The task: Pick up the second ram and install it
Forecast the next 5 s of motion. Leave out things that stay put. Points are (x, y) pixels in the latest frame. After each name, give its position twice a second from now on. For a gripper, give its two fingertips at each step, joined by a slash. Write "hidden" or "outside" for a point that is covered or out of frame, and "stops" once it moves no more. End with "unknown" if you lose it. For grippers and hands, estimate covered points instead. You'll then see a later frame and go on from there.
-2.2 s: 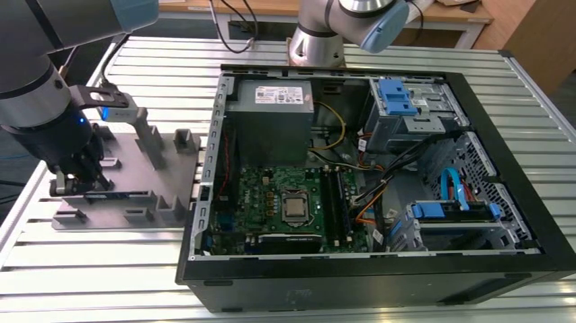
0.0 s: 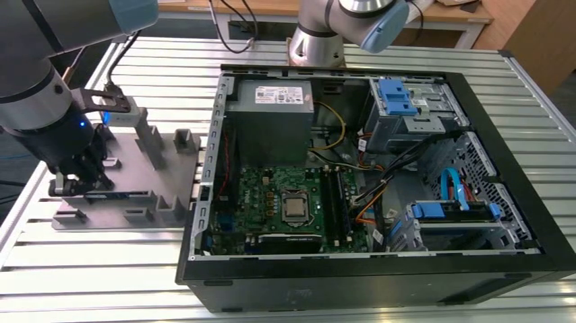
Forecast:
gripper: (104, 187)/(104, 187) (105, 185)/(103, 190) (106, 185)/(103, 192) (110, 190)/(107, 197) (112, 190)/(110, 197) (113, 192)/(111, 200) stops

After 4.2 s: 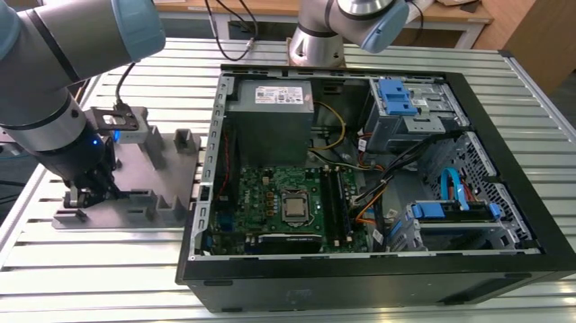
RAM stick: (109, 197) (108, 196) (107, 195) (106, 194) (105, 193) (103, 191) (101, 189) (98, 186) (97, 184) (95, 182) (93, 180)
gripper: (113, 195)/(112, 197) (113, 195)/(112, 197) (113, 195)/(112, 197) (113, 195)/(112, 197) (111, 193)/(110, 195) (109, 190)/(108, 192) (107, 188)/(106, 190) (105, 185)/(104, 187) (104, 183)/(103, 185) (102, 181)/(102, 183) (101, 179)/(100, 181)

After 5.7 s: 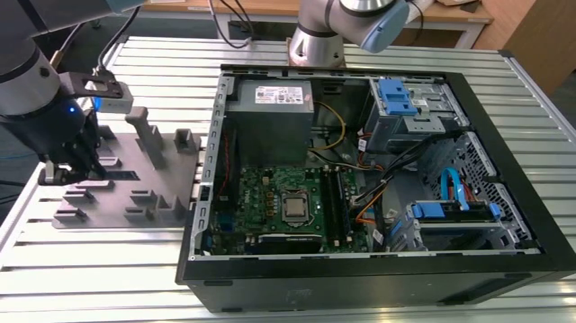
RAM stick: (89, 177) (87, 174) (84, 171) (81, 168) (78, 165) (75, 162) (72, 159) (69, 156) (65, 153) (61, 149) (58, 146)
gripper: (98, 176)/(97, 178) (96, 173)/(95, 175) (94, 170)/(93, 172) (92, 167)/(91, 169) (90, 164)/(89, 167) (87, 162)/(87, 164) (85, 159)/(84, 161) (83, 156)/(82, 158) (81, 153)/(80, 155) (78, 150)/(77, 152) (76, 147)/(75, 150)

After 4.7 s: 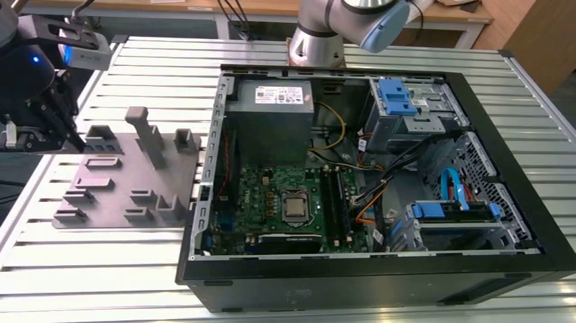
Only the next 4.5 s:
RAM stick: (59, 147) (56, 145) (53, 142) (50, 139) (47, 136) (43, 132) (39, 129) (36, 125) (33, 122) (29, 119)
gripper: (78, 149)/(77, 151) (75, 146)/(74, 148) (73, 143)/(72, 145) (70, 140)/(69, 142) (67, 136)/(66, 138) (64, 132)/(63, 135) (62, 129)/(60, 131) (59, 125)/(58, 128) (56, 122)/(55, 124) (54, 119)/(52, 121)

